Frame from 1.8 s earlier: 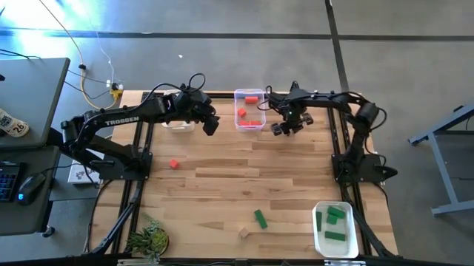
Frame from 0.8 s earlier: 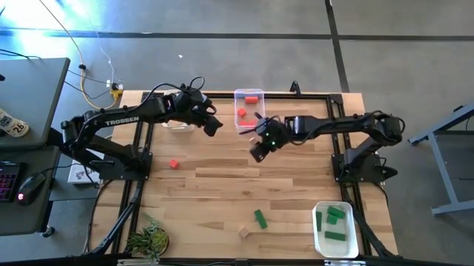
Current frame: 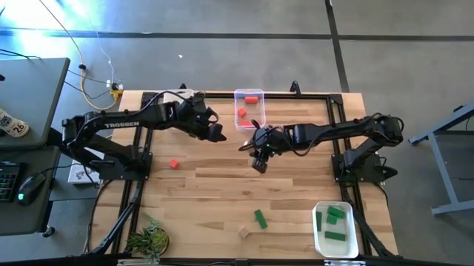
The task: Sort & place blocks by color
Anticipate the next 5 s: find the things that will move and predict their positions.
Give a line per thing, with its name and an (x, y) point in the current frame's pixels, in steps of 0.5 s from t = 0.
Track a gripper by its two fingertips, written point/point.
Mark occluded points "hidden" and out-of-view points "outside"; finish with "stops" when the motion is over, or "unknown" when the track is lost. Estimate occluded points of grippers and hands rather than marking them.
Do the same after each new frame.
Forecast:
robot's left gripper: (220, 139)/(226, 140) (220, 142)/(227, 142) (223, 147)/(229, 146) (232, 150)/(238, 150) (233, 152)/(240, 152) (236, 150)/(242, 150) (238, 149)/(241, 149) (239, 147)/(240, 147) (239, 147)/(240, 147) (239, 147)/(240, 147) (237, 140)/(238, 140)
robot's right gripper: (250, 154)/(252, 150) (250, 147)/(251, 142) (249, 155)/(248, 150) (243, 158)/(242, 153) (243, 154)/(243, 149) (243, 152)/(243, 147) (242, 150)/(242, 145) (242, 148)/(243, 143) (242, 148)/(243, 143) (242, 149)/(244, 139) (243, 144)/(246, 132)

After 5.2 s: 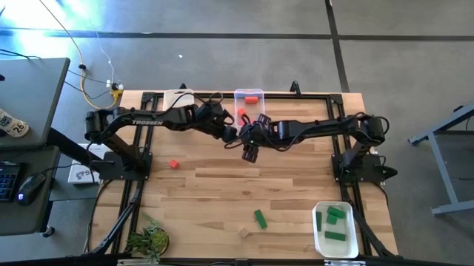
robot's left gripper: (235, 136)/(236, 137) (219, 118)/(220, 118) (186, 103)/(188, 104) (180, 107)/(182, 107) (178, 105)/(184, 109) (188, 115)/(193, 118) (196, 126)/(202, 129) (200, 137)/(205, 141) (199, 140)/(204, 144) (197, 138)/(202, 142) (195, 137)/(200, 142)
robot's right gripper: (244, 142)/(248, 131) (245, 143)/(250, 132) (245, 140)/(251, 130) (242, 148)/(250, 139) (245, 170)/(254, 165) (251, 191)/(261, 185) (258, 215)/(267, 208) (258, 223)/(267, 216) (262, 221)/(271, 215) (263, 217)/(272, 212) (268, 213)/(271, 211)

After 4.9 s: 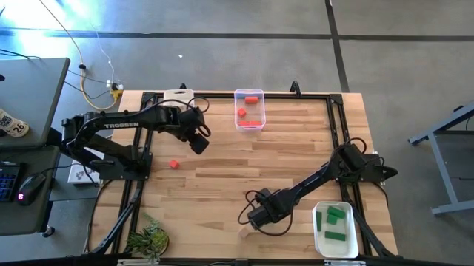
robot's left gripper: (196, 137)/(201, 142) (195, 137)/(200, 142) (195, 142)/(200, 147) (184, 150)/(189, 155) (177, 153)/(183, 158) (172, 155)/(178, 161) (171, 156)/(177, 161) (166, 158)/(174, 165) stops
robot's right gripper: (267, 213)/(271, 210) (269, 207)/(272, 205) (281, 203)/(283, 200) (291, 215)/(294, 212) (311, 234)/(315, 232) (328, 234)/(332, 232) (331, 233)/(337, 231) stops

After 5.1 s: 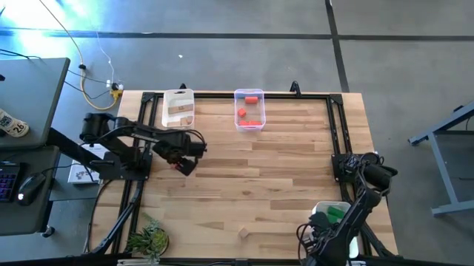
red cube: (175, 165) (176, 166) hidden hidden hidden (241, 106) (246, 113) (252, 116) stops
robot's left gripper: (169, 160)/(177, 166) (171, 165)/(176, 169) (184, 163)/(187, 166) (217, 139)/(219, 142) (233, 108)/(236, 111) (239, 109)/(242, 112) (238, 112)/(243, 116) (235, 111)/(240, 116) (207, 111)/(213, 118) (184, 123)/(191, 131) (179, 133)/(187, 140)
robot's right gripper: (327, 232)/(335, 229) (326, 231)/(334, 229) (315, 224)/(323, 221) (304, 214)/(312, 212) (287, 192)/(295, 189) (283, 183)/(290, 180) (281, 184)/(288, 181) (272, 189)/(279, 185) (259, 198)/(263, 191) (244, 214)/(244, 206) (243, 231)/(237, 220)

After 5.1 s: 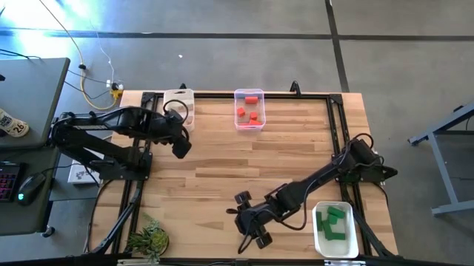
wooden cube: hidden hidden hidden hidden hidden hidden (216, 141) (215, 129) (215, 126) (213, 123) (212, 121)
robot's left gripper: (179, 134)/(187, 141) (179, 134)/(187, 142) (179, 133)/(187, 141) (179, 132)/(187, 139) (179, 129)/(186, 138) (187, 131)/(194, 137) (198, 121)/(205, 125) (208, 122)/(215, 126) (209, 119)/(216, 122) stops
robot's right gripper: (242, 232)/(237, 220) (244, 239)/(239, 228) (245, 237)/(239, 227) (244, 234)/(241, 229) (233, 215)/(232, 210) (223, 176)/(222, 170) (218, 145)/(218, 139) (217, 128)/(219, 123) (216, 128)/(217, 122) (212, 126)/(214, 120) (211, 124)/(213, 119)

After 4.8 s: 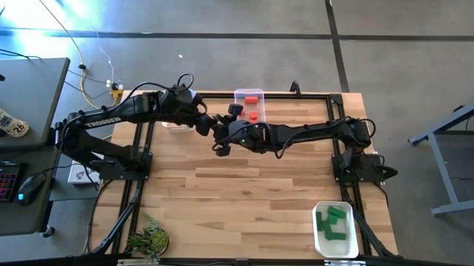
wooden cube: (213, 122) (210, 119) hidden hidden hidden (173, 114) (172, 114) hidden (172, 114) stops
robot's left gripper: (211, 118)/(216, 121) (211, 119)/(214, 122) (190, 109)/(194, 112) (179, 109)/(183, 112) (178, 109)/(183, 113) (175, 107)/(181, 112) (184, 106)/(189, 110) (196, 105)/(200, 110) (192, 124)/(194, 129) (187, 131)/(188, 136) (187, 137)/(187, 141)
robot's right gripper: (211, 125)/(212, 119) (210, 127)/(213, 118) (214, 124)/(219, 114) (212, 128)/(218, 118) (213, 129)/(219, 118) (213, 129)/(220, 119) (214, 130)/(220, 120) (221, 120)/(227, 110) (226, 102)/(233, 93) (229, 97)/(237, 89) (248, 95)/(254, 89)

